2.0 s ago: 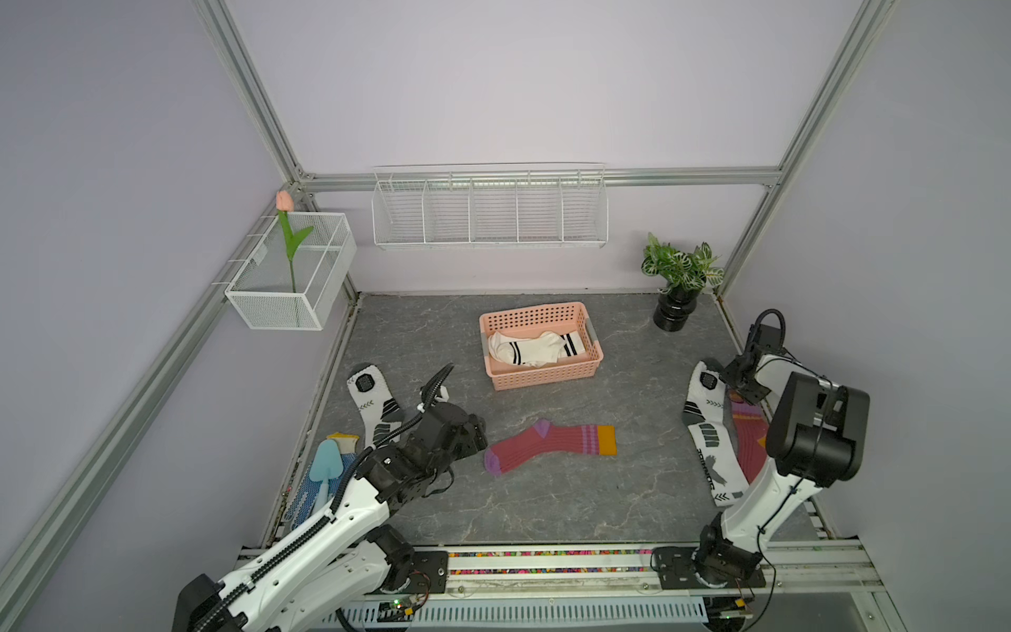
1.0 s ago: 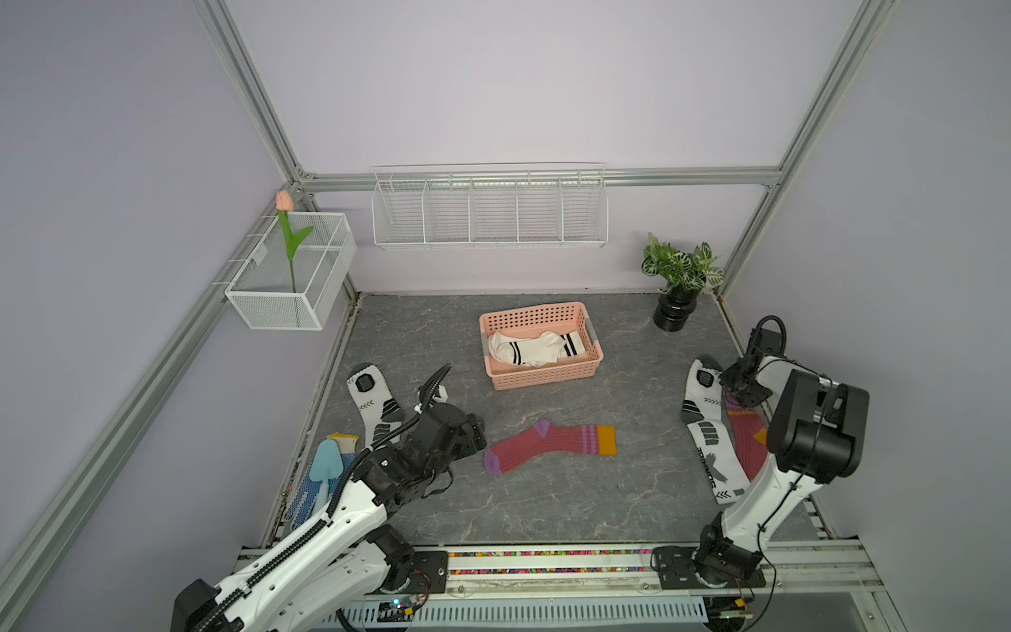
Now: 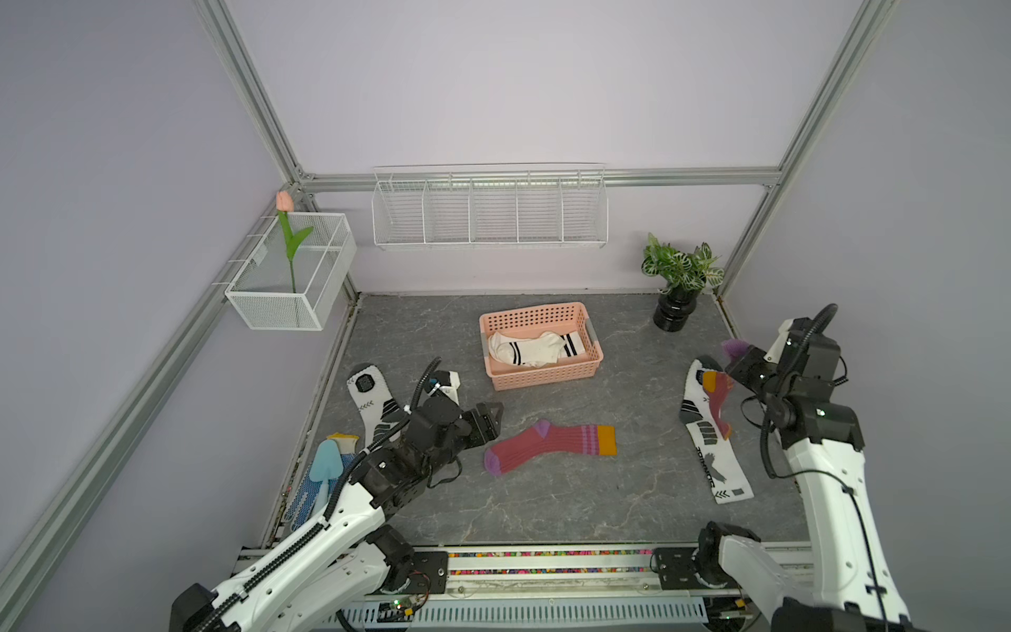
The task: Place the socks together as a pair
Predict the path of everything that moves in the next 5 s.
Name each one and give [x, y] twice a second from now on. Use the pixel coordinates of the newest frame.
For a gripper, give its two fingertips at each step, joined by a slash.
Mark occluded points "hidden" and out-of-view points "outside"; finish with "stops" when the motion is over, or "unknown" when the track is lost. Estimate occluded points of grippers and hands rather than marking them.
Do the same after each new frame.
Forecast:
red sock with purple cuff: [720, 390] [677, 387] [610, 395] [557, 416] [528, 429] [534, 431] [538, 433] [536, 433] [536, 434] [542, 434] [547, 433]
robot's left gripper: [474, 414]/[501, 406] [487, 409]/[513, 402] [468, 415]/[495, 404] [428, 418]/[456, 401] [442, 428]/[468, 412] [463, 449]/[488, 435] [478, 462]/[494, 450] [483, 462]/[496, 452] [486, 464]/[493, 458] stops
robot's right gripper: [740, 356]/[742, 357] [701, 344]/[702, 344] [611, 363]/[611, 363] [509, 375]/[511, 375] [585, 425]/[602, 426] [603, 403]/[626, 405] [561, 403]/[585, 399] [550, 404]/[570, 399] [564, 410]/[579, 406] [589, 411]/[601, 410] [605, 417]/[614, 418]

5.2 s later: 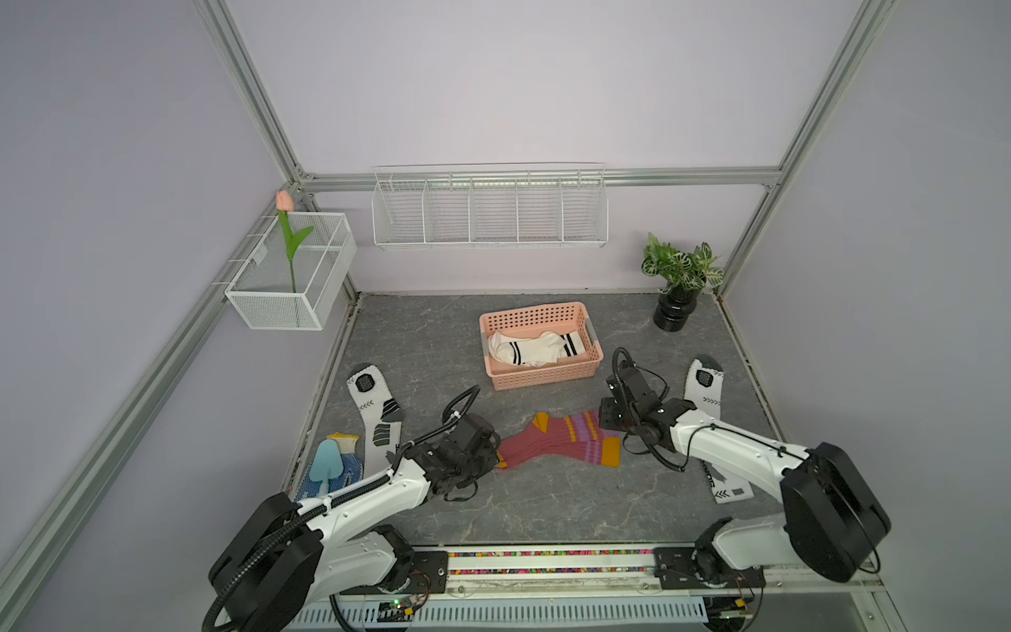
robot's left gripper: [489, 458]/[490, 457] [490, 457]/[495, 453] [490, 458]/[497, 453] [494, 454]/[494, 454] [492, 438]/[492, 438] [488, 436]/[489, 436] [490, 437]/[491, 437] [487, 444]/[488, 444] [474, 450]/[493, 442] [474, 461]/[496, 451] [485, 455]/[499, 448]
robot's right gripper: [603, 411]/[611, 412] [605, 414]/[621, 417] [602, 416]/[617, 419] [606, 417]/[607, 417] [614, 408]/[615, 409] [620, 425]/[621, 426] [620, 432]/[624, 432] [617, 436]/[629, 438] [615, 440]/[630, 444] [612, 444]/[627, 448] [605, 441]/[621, 446]

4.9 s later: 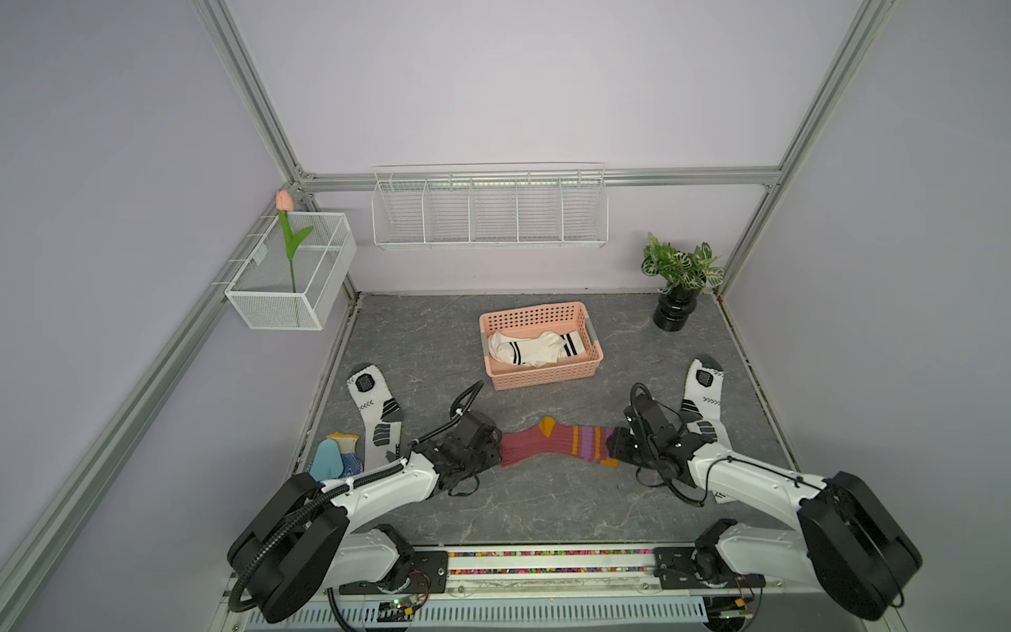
red sock with purple cuff: [554, 441] [554, 436] [555, 428] [556, 419] [554, 390] [552, 355] [547, 338] [545, 338] [545, 340] stops
red sock with yellow cuff: [554, 447] [554, 441] [555, 432] [556, 422] [554, 393] [552, 360] [548, 341] [547, 341] [547, 341] hidden hidden
robot's left gripper: [483, 456]/[499, 448] [491, 453]/[494, 452] [485, 457]/[486, 456] [493, 429]/[494, 428] [493, 383]/[494, 383] [495, 344]/[497, 343] [496, 331]/[497, 331] [493, 335]/[495, 335] [494, 333]/[495, 333] [484, 335]/[506, 334] [510, 320]/[511, 320]
robot's right gripper: [607, 442]/[623, 447] [603, 440]/[611, 443] [607, 437]/[608, 437] [611, 412]/[613, 413] [619, 372]/[620, 372] [606, 339]/[607, 339] [590, 327]/[591, 327] [586, 329]/[587, 329] [585, 331]/[587, 331] [579, 332]/[596, 333] [586, 321]/[594, 321]

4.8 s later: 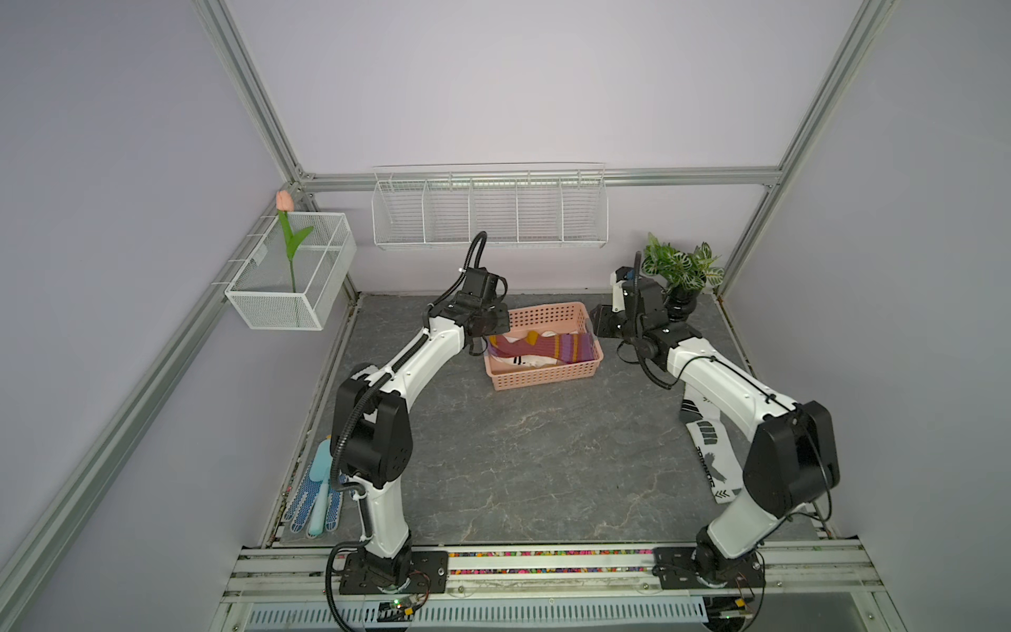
robot's left gripper: [496, 320]/[503, 320] [510, 341]/[511, 341] [506, 353]/[506, 353] [507, 353]/[507, 353] [524, 315]/[524, 315] [537, 341]/[538, 341] [537, 348]/[537, 348] [542, 319]/[548, 318] [517, 330]/[532, 328] [482, 376]/[499, 373] [478, 391]/[494, 386]
robot's right gripper: [590, 314]/[604, 315] [572, 337]/[578, 338] [574, 345]/[580, 345] [575, 349]/[581, 349] [573, 325]/[580, 325] [569, 342]/[574, 342] [575, 345]/[581, 345] [604, 321]/[622, 323] [690, 386]/[714, 401] [688, 379]/[706, 390] [684, 391]/[699, 396]

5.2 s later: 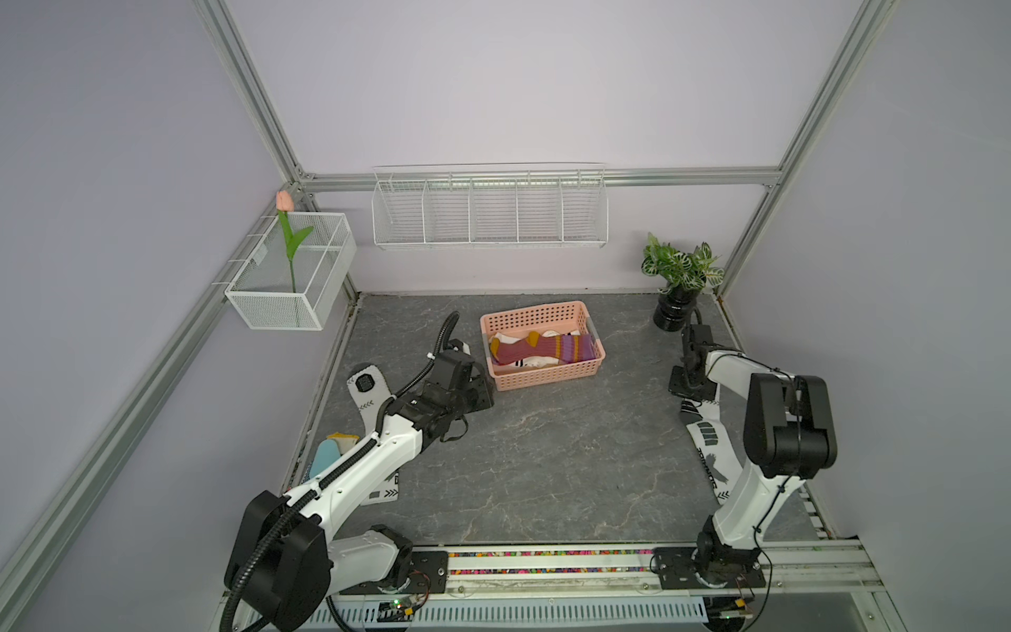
white sock with grey patches: [708, 430] [649, 450] [590, 470] [566, 476] [562, 477] [555, 463] [552, 451] stops
white sock with grey patches: [379, 431] [379, 431] [379, 431] [379, 431] [379, 431] [379, 431] [379, 431] [381, 431] [388, 430] [405, 421] [436, 397]
robot's left gripper: [478, 389]/[493, 385] [475, 396]/[491, 391] [459, 397]/[477, 391] [435, 398]/[455, 388] [429, 398]/[452, 386] [395, 409]/[420, 388] [386, 431]/[408, 411] [388, 424]/[409, 412] [394, 423]/[397, 422] [405, 399]/[406, 398] [419, 374]/[419, 373]
robot's right gripper: [684, 393]/[689, 395] [653, 401]/[655, 401] [561, 448]/[562, 447] [560, 454]/[574, 448] [626, 501]/[628, 501] [625, 473]/[627, 473] [615, 443]/[619, 443] [621, 416]/[632, 415] [623, 421]/[634, 421] [597, 426]/[620, 420] [529, 444]/[554, 421]

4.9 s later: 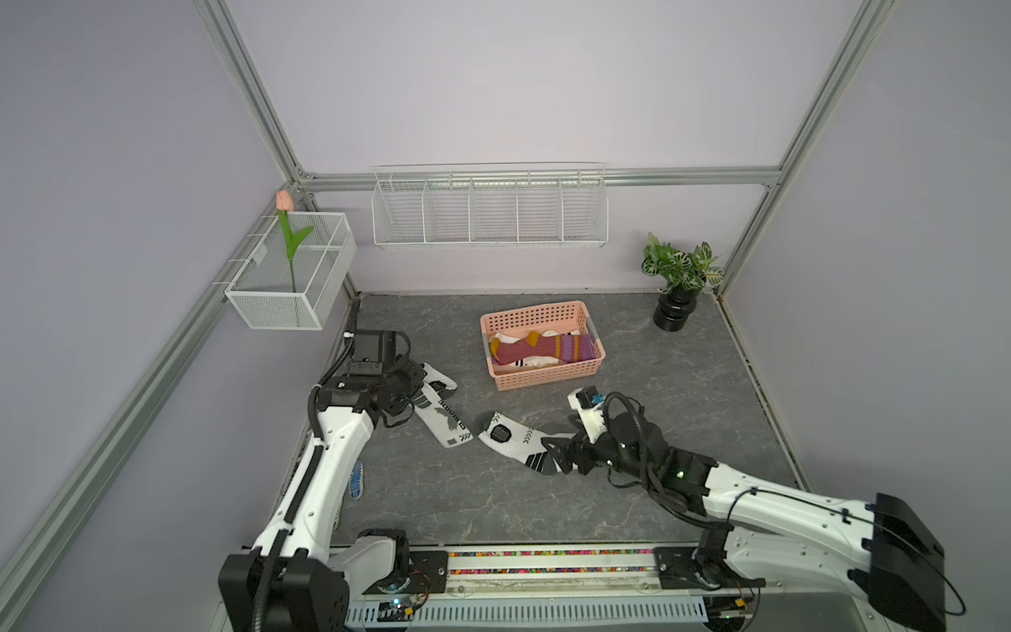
white sock with grey patches: [433, 401] [448, 383] [448, 374] [447, 365] [453, 393] [460, 390] [480, 407] [504, 427] [524, 428] [536, 433] [536, 433]
robot's left gripper: [417, 381]/[418, 380] [425, 360]/[425, 359] [425, 352]/[425, 351] [421, 352]/[421, 351] [420, 381]/[421, 378] [412, 388]/[419, 370] [381, 381]/[388, 362] [402, 404]/[410, 386] [424, 418]/[435, 402] [436, 412]/[449, 396] [448, 417]/[460, 401]
robot's right gripper: [542, 440]/[567, 419] [487, 430]/[512, 403] [477, 409]/[500, 385] [479, 390]/[482, 386] [489, 412]/[490, 411] [487, 372]/[488, 371] [463, 315]/[464, 314] [540, 406]/[543, 400] [586, 417]/[602, 405] [636, 426]/[664, 423] [611, 426]/[628, 429]

